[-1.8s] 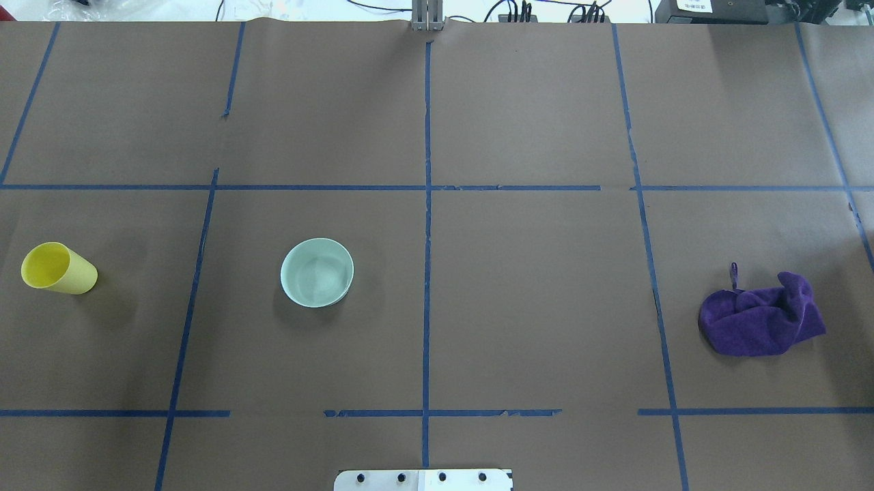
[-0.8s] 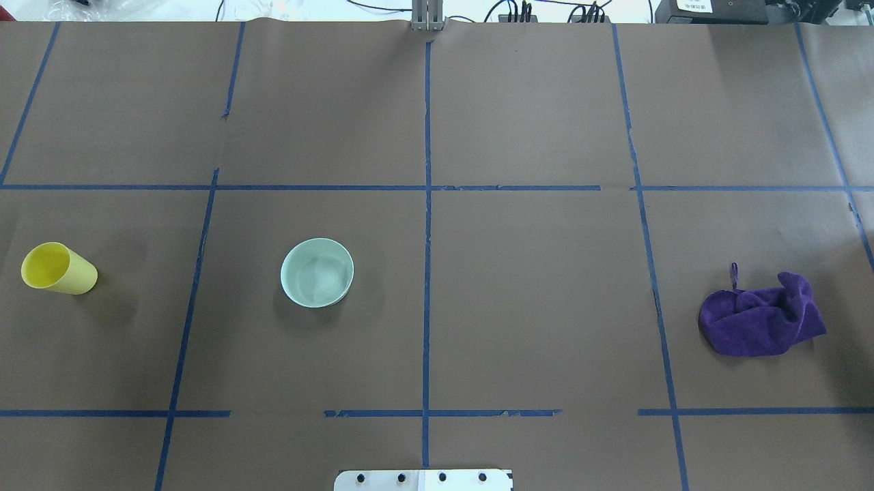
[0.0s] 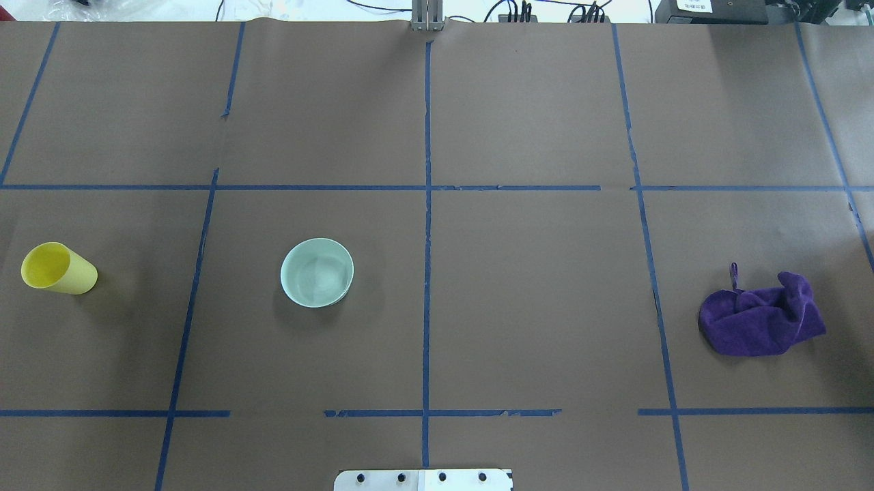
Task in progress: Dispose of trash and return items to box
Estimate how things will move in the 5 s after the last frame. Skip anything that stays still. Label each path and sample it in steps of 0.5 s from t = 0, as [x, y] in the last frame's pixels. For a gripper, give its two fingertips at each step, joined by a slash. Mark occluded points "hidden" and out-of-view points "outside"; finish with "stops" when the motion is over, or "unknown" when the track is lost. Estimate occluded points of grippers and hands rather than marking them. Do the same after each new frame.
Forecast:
robot's left gripper: outside outside/[31, 173] outside/[32, 224] [18, 245]/[45, 248] [40, 255]/[49, 256] [34, 256]/[35, 256] outside outside outside outside outside

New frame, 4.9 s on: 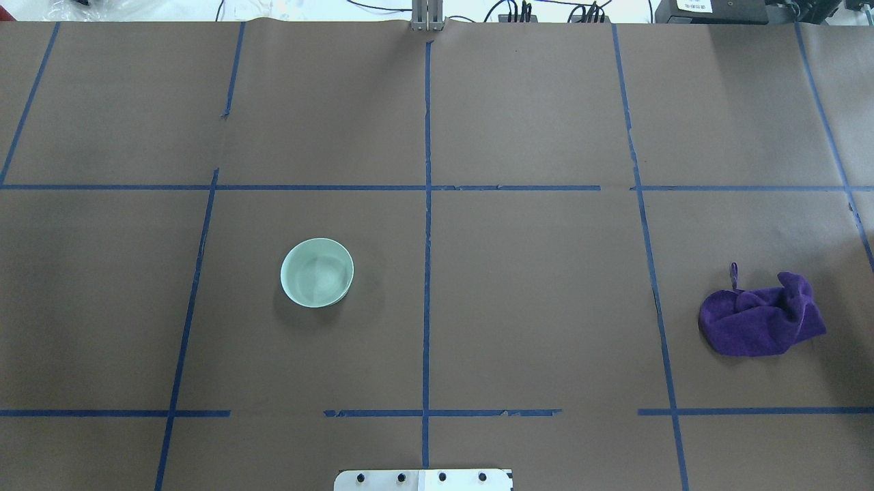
purple cloth: [762, 318] [762, 318] [762, 318] [762, 318] [762, 316] [766, 313] [832, 282] [867, 258] hidden hidden hidden
robot's right gripper: outside outside [829, 182]/outside [787, 258]/[836, 246] [792, 299]/[820, 292] [808, 283]/[810, 282] outside outside outside outside outside

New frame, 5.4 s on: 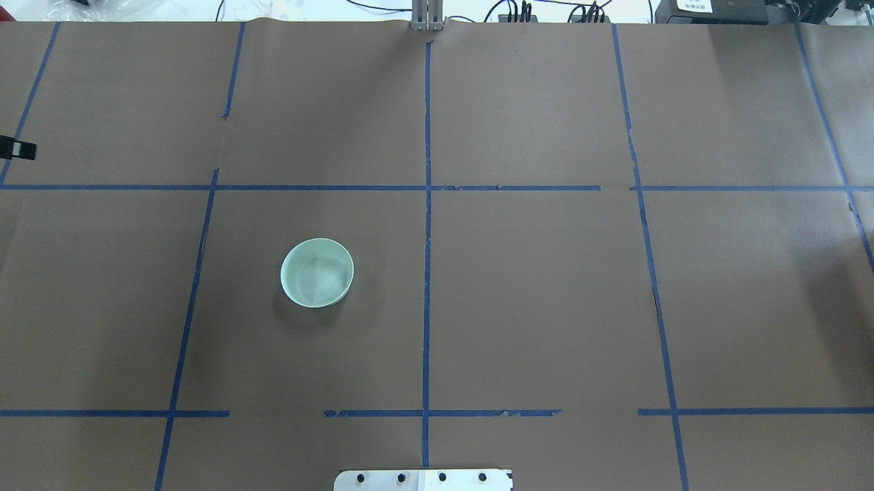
pale green bowl: [317, 273] [317, 273] [317, 273] [317, 273] [320, 279] [273, 226] [137, 150] hidden hidden hidden hidden
robot's left gripper: outside/[38, 153] [141, 194]/[183, 189] [246, 254]/[283, 245] [273, 283]/[305, 277] [292, 287]/[293, 286] [242, 229]/[243, 229] [104, 143]/[106, 144] outside outside outside outside

